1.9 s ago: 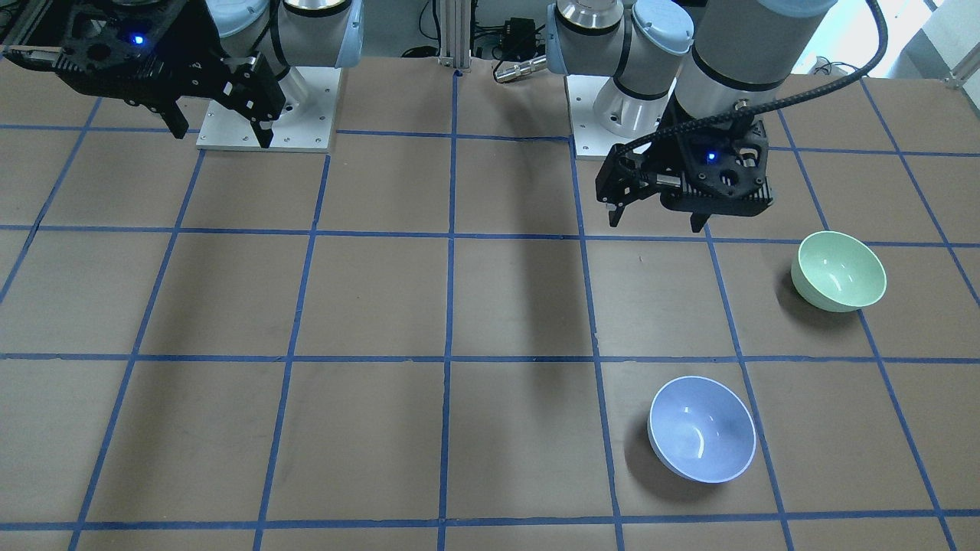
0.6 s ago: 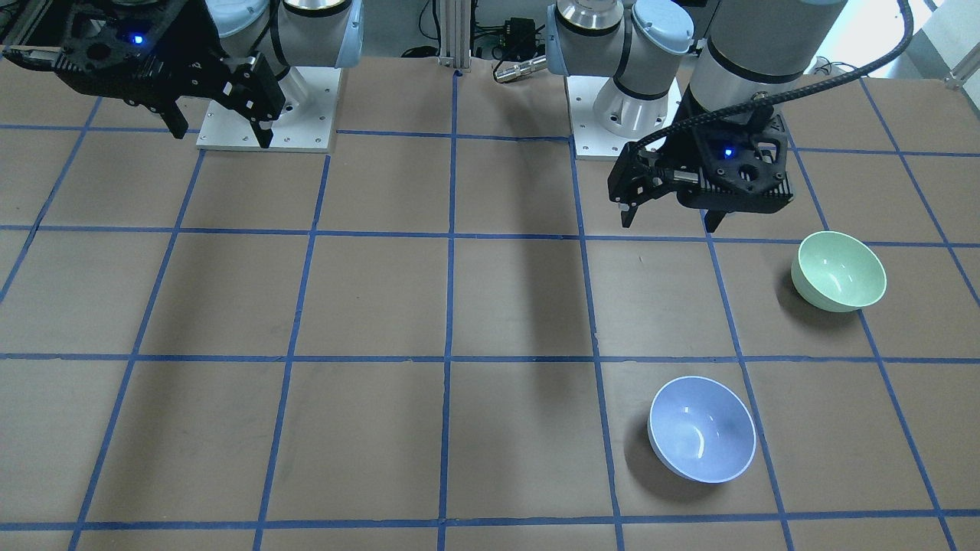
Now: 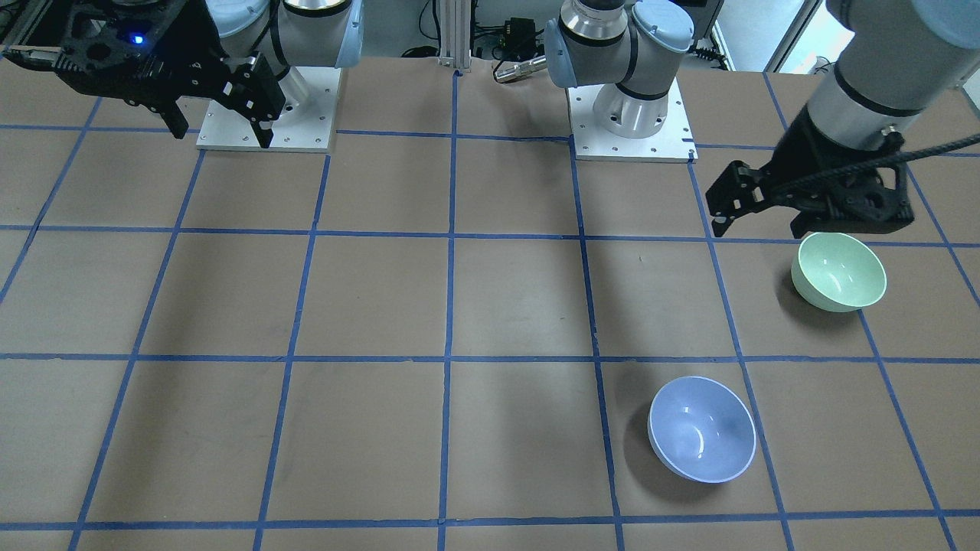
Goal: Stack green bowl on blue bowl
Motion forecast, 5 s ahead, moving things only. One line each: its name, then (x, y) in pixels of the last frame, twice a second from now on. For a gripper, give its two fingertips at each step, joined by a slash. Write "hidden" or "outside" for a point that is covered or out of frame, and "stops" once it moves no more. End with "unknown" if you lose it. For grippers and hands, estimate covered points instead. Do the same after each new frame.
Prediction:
robot's left gripper: (785, 234)/(713, 233) (860, 230)/(801, 232) (887, 227)/(837, 222) (900, 250)/(852, 244) (901, 268)/(855, 265) (894, 278)/(851, 275) (882, 281)/(839, 276) (876, 282)/(835, 278) (857, 285)/(840, 283) (852, 285)/(847, 285) (852, 288)/(846, 288)

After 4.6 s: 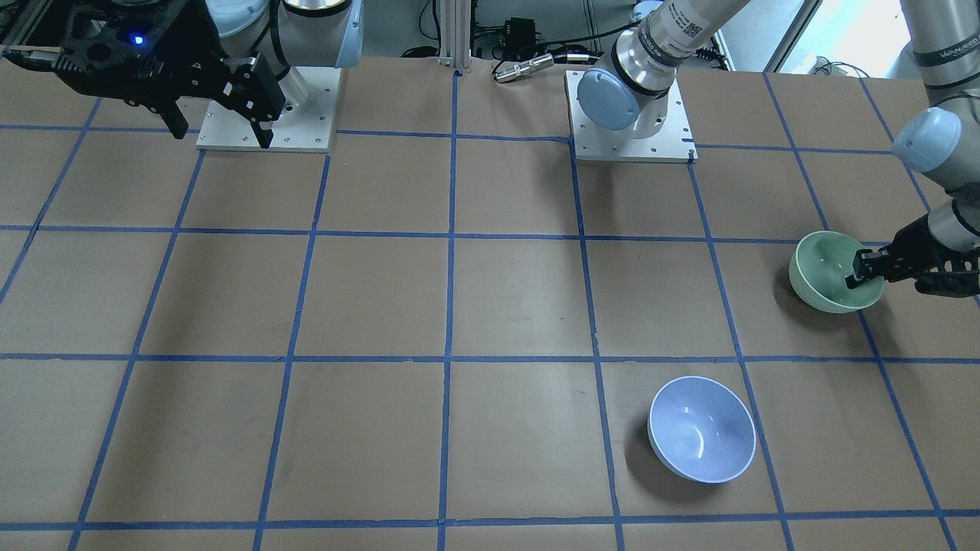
green bowl: (836, 272) (843, 269) (849, 265) (845, 269) (803, 303) (761, 338) (729, 363) (707, 376) (699, 388) (704, 398) (708, 424)
robot's left gripper: (852, 285)/(847, 285) (850, 289)/(845, 288) (852, 282)/(849, 282) (873, 272)/(870, 271) (875, 287)/(870, 286) (811, 339)/(806, 339) (736, 381)/(731, 381) (720, 389)/(714, 389) (739, 398)/(734, 398) (742, 407)/(736, 406) (757, 408)/(726, 406)

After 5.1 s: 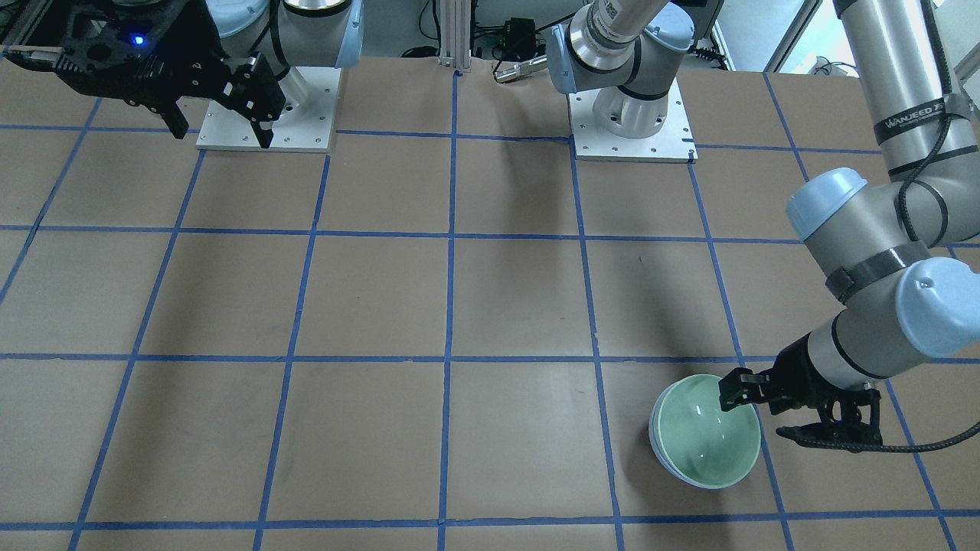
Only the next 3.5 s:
robot's left gripper: (766, 408)/(724, 405) (782, 392)/(720, 387) (750, 332)/(682, 325) (710, 275)/(635, 267) (720, 243)/(643, 235) (731, 227)/(654, 220) stops

